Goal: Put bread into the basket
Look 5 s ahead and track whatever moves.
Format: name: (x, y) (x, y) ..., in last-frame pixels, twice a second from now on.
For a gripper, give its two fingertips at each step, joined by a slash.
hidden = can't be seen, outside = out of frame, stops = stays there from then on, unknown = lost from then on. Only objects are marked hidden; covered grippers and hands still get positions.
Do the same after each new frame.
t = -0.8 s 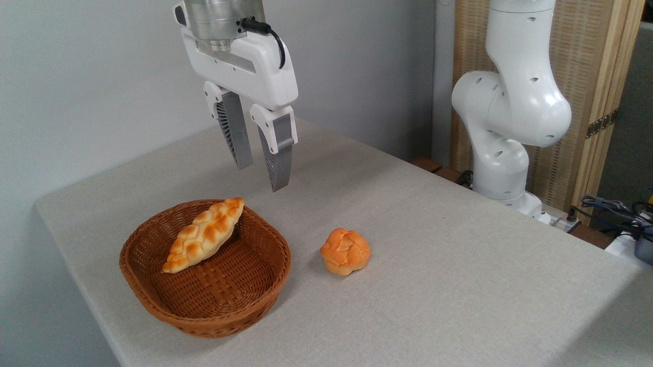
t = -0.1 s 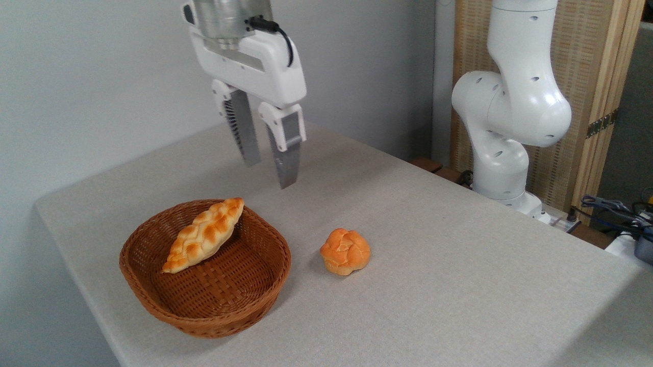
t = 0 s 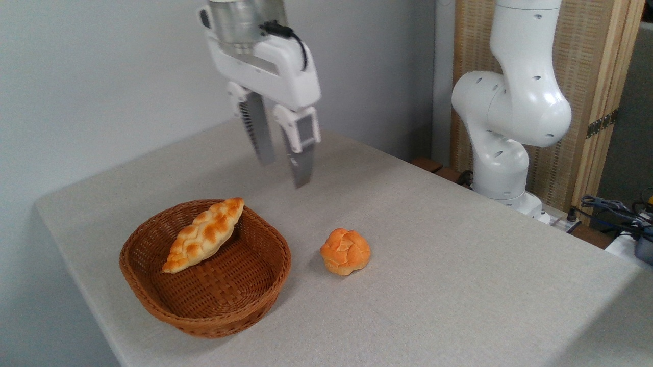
round orange bread roll: (345, 252) (345, 252) (345, 251) (344, 251) (344, 251) (294, 219) (240, 224) (231, 258) (236, 270) stops
white robot gripper with gray fingers: (267, 164)/(302, 186) (314, 213)/(345, 231) (341, 243)/(368, 261) (339, 245)/(364, 264) (341, 246)/(358, 260) (295, 212)/(303, 221) (243, 217)/(250, 226) (230, 235)/(242, 252) (222, 209)/(238, 232) (229, 188)/(253, 212) (237, 177)/(266, 201)

